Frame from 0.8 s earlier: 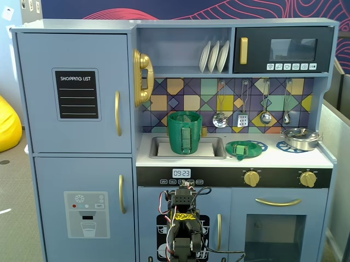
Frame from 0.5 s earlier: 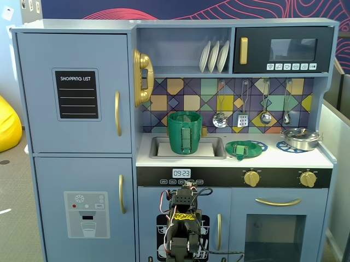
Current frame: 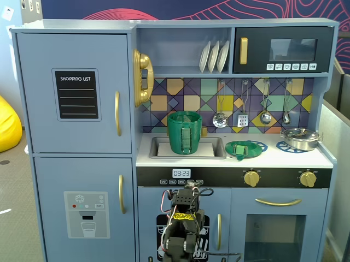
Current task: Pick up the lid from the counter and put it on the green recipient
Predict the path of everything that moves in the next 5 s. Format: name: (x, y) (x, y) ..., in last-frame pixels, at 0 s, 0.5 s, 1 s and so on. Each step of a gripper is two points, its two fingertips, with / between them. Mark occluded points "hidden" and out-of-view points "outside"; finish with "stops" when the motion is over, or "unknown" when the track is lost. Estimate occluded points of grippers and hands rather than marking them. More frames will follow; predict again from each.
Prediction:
green plastic lid: (243, 149) (243, 149) (243, 149) (243, 149) (236, 127) (215, 108) (190, 105) (185, 110) (184, 114) stops
black robot gripper: (192, 189)/(196, 189) (224, 163)/(232, 164) (239, 153)/(248, 154) (239, 151)/(246, 152) (230, 129)/(236, 130) (210, 109)/(216, 110) (187, 105)/(194, 106) (184, 109)/(191, 109) (184, 112)/(191, 112) (183, 109)/(195, 109) (182, 137)/(195, 137)

